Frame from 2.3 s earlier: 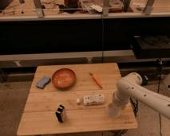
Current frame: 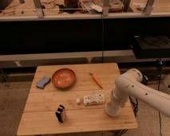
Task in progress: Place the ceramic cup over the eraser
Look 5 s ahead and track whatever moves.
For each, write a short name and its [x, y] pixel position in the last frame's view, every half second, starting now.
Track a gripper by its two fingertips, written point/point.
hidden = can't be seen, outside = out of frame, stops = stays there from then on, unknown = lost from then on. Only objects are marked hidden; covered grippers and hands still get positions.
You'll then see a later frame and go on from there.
white ceramic cup: [113, 108] [110, 106] [108, 104] [105, 102] [103, 100] [100, 98] [96, 98] [92, 99] [88, 100] [84, 101] [80, 103]
robot's right gripper: [116, 106]/[111, 105] [115, 103]/[110, 102] [114, 100]/[109, 100] [113, 97]/[107, 97] [108, 94]/[102, 94] [104, 93]/[97, 94] [99, 94]/[93, 95] [95, 95]/[89, 96] [90, 97]/[83, 99] [85, 99]/[78, 101] [80, 100]/[74, 103]

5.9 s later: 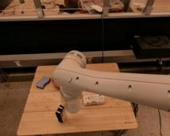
white ceramic cup: [73, 105] [71, 106] [70, 107] [67, 108] [64, 110] [63, 111] [61, 112] [61, 112] stops
robot's right gripper: [75, 101]/[69, 105] [72, 102]/[66, 106] [71, 103]/[65, 107] [69, 104]/[64, 108] [67, 104]/[62, 109] [65, 106]/[60, 110] [64, 107]/[59, 111] [63, 106]/[58, 111] stops

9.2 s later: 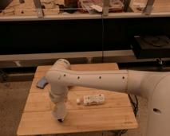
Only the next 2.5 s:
white ceramic cup: [59, 112] [60, 112] [60, 112] [60, 112] [59, 113] [57, 114]
robot's right gripper: [60, 106]/[56, 110] [60, 106]/[56, 110] [60, 106]/[56, 110] [63, 104]/[53, 112] [63, 104]/[53, 113] [65, 102]/[51, 115]

